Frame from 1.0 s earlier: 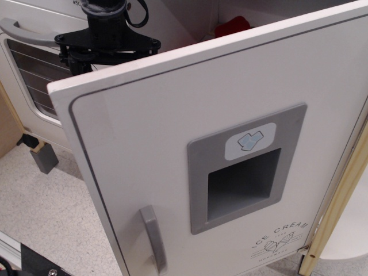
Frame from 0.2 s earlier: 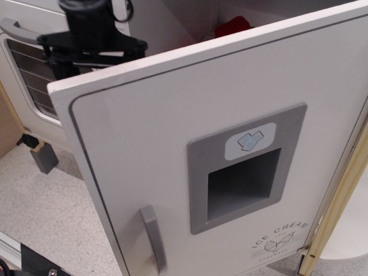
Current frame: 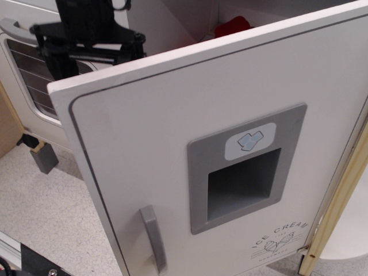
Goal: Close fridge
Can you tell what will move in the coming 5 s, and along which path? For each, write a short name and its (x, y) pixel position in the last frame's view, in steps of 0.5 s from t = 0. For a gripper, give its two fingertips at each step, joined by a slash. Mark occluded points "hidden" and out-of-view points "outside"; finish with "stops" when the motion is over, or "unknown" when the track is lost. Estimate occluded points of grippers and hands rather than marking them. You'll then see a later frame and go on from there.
white toy fridge door: (220, 155) (220, 155) (220, 155) (220, 155) (220, 155) (216, 141) (213, 126) (213, 126) (213, 126) (213, 125) (214, 117)
black robot gripper: (66, 89)/(125, 102) (71, 55)/(130, 70) (76, 22)/(135, 37) (81, 35)/(136, 56) (87, 57)/(140, 89) (89, 40)/(145, 67) (83, 18)/(143, 39) (72, 59)/(132, 84) (82, 135)/(140, 171) (108, 163)/(162, 186) (131, 142)/(182, 153)

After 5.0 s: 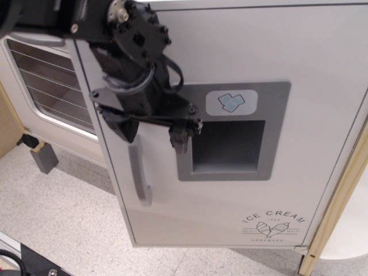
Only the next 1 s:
white toy fridge door: (214, 117) (223, 104) (232, 96)
black robot gripper: (131, 142)/(182, 153) (138, 107)/(186, 109) (146, 84)/(193, 83)

